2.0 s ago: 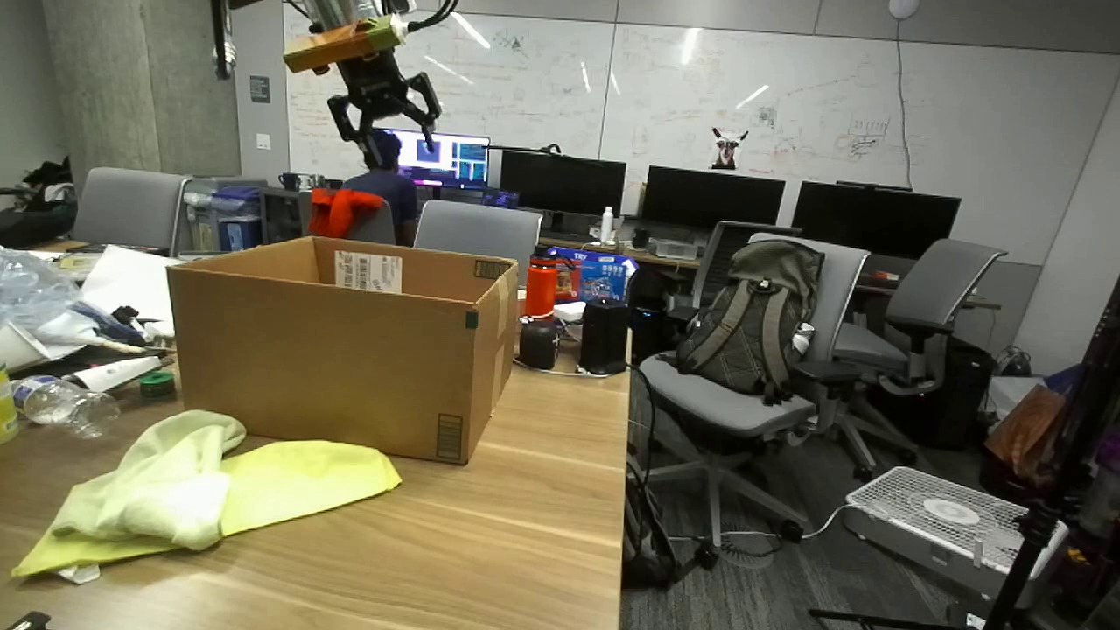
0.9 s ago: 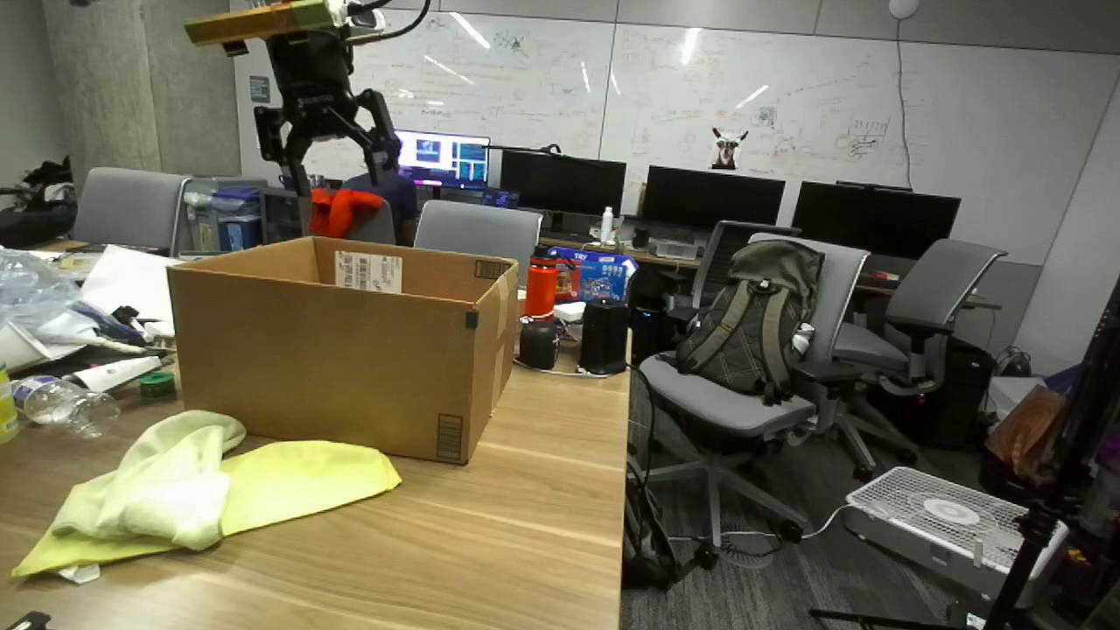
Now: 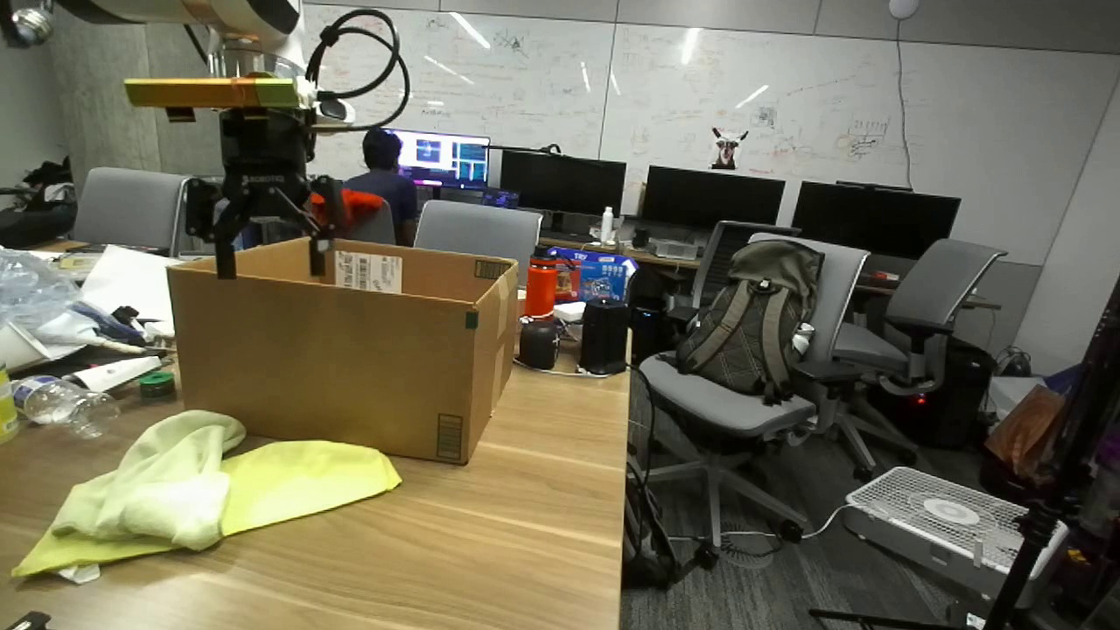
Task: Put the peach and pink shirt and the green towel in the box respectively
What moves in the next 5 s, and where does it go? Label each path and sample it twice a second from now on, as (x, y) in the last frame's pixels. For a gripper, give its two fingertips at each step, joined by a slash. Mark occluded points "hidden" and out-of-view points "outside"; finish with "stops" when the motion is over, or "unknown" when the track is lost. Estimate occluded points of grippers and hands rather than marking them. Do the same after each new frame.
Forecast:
gripper: (317, 276)/(234, 281) (271, 309)/(179, 311) (252, 345)/(158, 345) (233, 384)/(136, 385) (205, 410)/(102, 414) (172, 440)/(63, 439) (142, 468)/(26, 463) (149, 464)/(35, 460) (196, 460)/(94, 465) (226, 482)/(131, 492) (215, 486)/(119, 497)

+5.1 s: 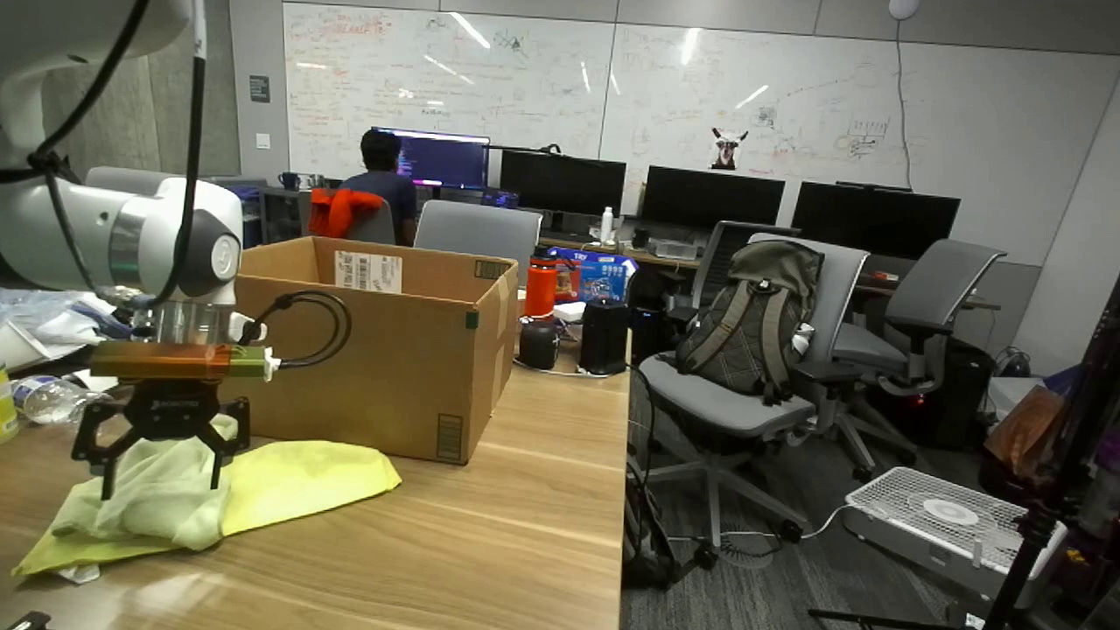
light green towel: (159, 488) (159, 488) (159, 488) (159, 488) (159, 488) (159, 490) (159, 491) (163, 488) (176, 476) (199, 456) (236, 396)
gripper: (211, 486)/(113, 496) (204, 495)/(105, 506) (197, 514)/(96, 525) (194, 512)/(93, 522) (203, 492)/(108, 501) (214, 503)/(120, 512) (217, 509)/(128, 517) (207, 504)/(173, 508) (237, 454)/(228, 454) (256, 402)/(248, 403) (270, 336)/(262, 337)

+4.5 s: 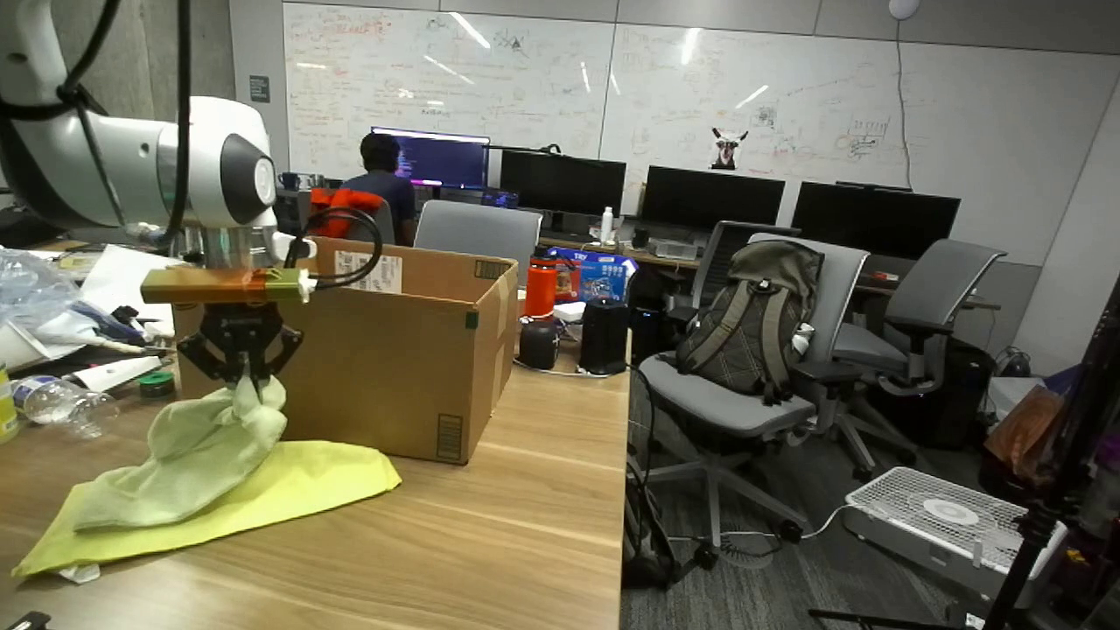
light green towel: (196, 460) (233, 400) (266, 338) (261, 295) (271, 254) (305, 216) (340, 178) (361, 175) (381, 240) hidden hidden
gripper: (256, 405)/(248, 406) (268, 342)/(260, 343) (280, 251)/(273, 253) (276, 208)/(269, 209) (289, 149)/(282, 151) (329, 87)/(323, 88) (353, 68)/(347, 70) (373, 86)/(367, 88) (394, 91)/(368, 100) (407, 81)/(353, 100) (390, 81)/(330, 97)

